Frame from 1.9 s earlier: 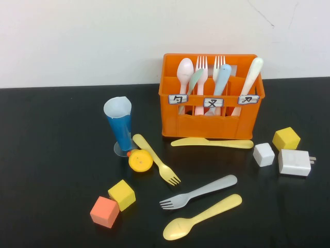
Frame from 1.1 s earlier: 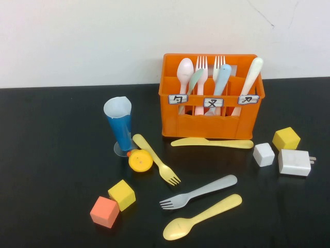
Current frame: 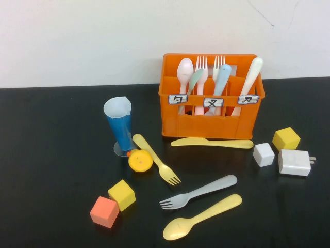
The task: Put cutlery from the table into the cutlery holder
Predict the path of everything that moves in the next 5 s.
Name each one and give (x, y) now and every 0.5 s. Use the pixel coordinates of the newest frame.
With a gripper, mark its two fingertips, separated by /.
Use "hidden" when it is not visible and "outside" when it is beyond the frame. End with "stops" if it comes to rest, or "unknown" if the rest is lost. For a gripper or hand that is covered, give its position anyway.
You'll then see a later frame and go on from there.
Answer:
yellow rubber duck: (140, 161) (140, 161) (140, 161) (140, 161) (140, 161) (140, 161) (140, 161) (140, 161) (137, 161) (133, 161) (133, 161)
robot's left gripper: outside outside (21, 182)/(21, 182) (74, 169)/(74, 169) (147, 162)/(149, 163) (174, 155)/(182, 160) (165, 153)/(174, 155) (164, 162)/(173, 161) (168, 163)/(176, 159) (161, 166)/(170, 163) (161, 166)/(170, 162)

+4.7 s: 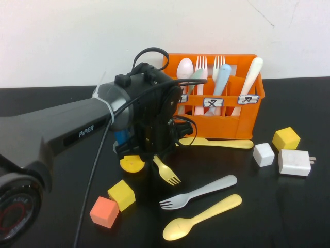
yellow plastic fork: (157, 160) (158, 161) (159, 162) (159, 165) (159, 166) (159, 165) (159, 168) (161, 164) (176, 118) (199, 56) (212, 44)
blue cone-shaped cup: (120, 125) (118, 125) (116, 126) (118, 132) (121, 134) (126, 135) (127, 136) (127, 137) (127, 137) (127, 137) hidden
robot's left gripper: (161, 166)/(170, 162) (162, 165)/(170, 161) (167, 168)/(176, 165) (165, 176)/(175, 173) (161, 169)/(171, 166) (161, 167)/(171, 165) (163, 174)/(171, 172) (162, 185)/(167, 185) (184, 127)/(190, 127) (198, 62)/(204, 64) (219, 43)/(224, 45)

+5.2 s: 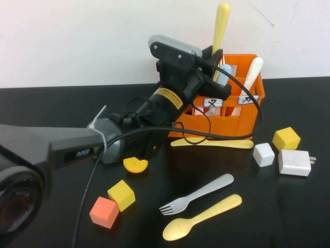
yellow plastic fork: (217, 49) (214, 63) (212, 78) (210, 90) stops
grey plastic fork: (197, 194) (197, 194) (197, 194) (197, 194) (197, 194) (197, 194) (198, 187) (204, 131) (211, 54) (215, 53) (218, 83)
robot's left gripper: (221, 53)/(226, 54) (219, 47)/(234, 51) (187, 143)/(188, 144) (192, 220)/(199, 233) (198, 189)/(209, 206) (201, 191)/(212, 205) (208, 197)/(212, 202) (222, 130)/(227, 135) (215, 47)/(222, 50) (221, 48)/(227, 49) (212, 39)/(231, 42)

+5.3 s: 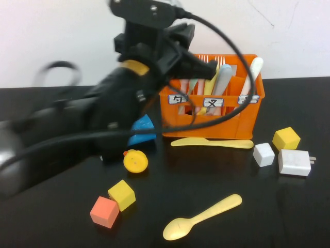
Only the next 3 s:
robot's left gripper: (194, 32)/(196, 33) (164, 133)/(164, 133) (85, 157)/(86, 157) outside outside stops

